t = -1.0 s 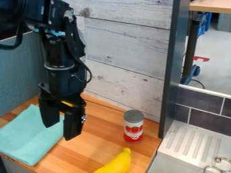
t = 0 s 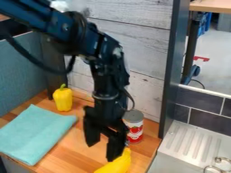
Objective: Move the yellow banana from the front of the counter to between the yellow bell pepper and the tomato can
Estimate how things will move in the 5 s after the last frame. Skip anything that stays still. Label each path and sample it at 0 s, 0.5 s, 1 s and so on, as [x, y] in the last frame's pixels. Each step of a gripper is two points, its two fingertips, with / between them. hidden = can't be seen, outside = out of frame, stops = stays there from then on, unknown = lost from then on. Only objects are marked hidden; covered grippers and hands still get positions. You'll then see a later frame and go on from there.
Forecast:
yellow banana: [115, 165] [115, 165] [113, 166] [107, 162] [97, 138] [86, 124] [91, 107] [93, 111] [100, 111] [101, 113] [102, 115]
black robot gripper: [93, 144]/[114, 159] [104, 155]/[125, 169] [106, 164]/[125, 172] [102, 164]/[121, 168] [92, 137]/[114, 145] [78, 128]/[100, 122] [86, 115]/[101, 104] [92, 119]/[102, 107] [99, 119]/[108, 108] [101, 121]/[110, 109] [102, 124]/[113, 110]

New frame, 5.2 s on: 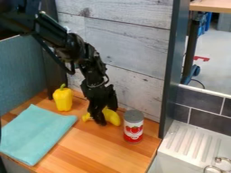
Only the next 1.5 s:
black robot gripper: [103, 125]/[114, 110] [84, 113]/[104, 104] [65, 101]/[93, 98] [47, 99]/[74, 103]

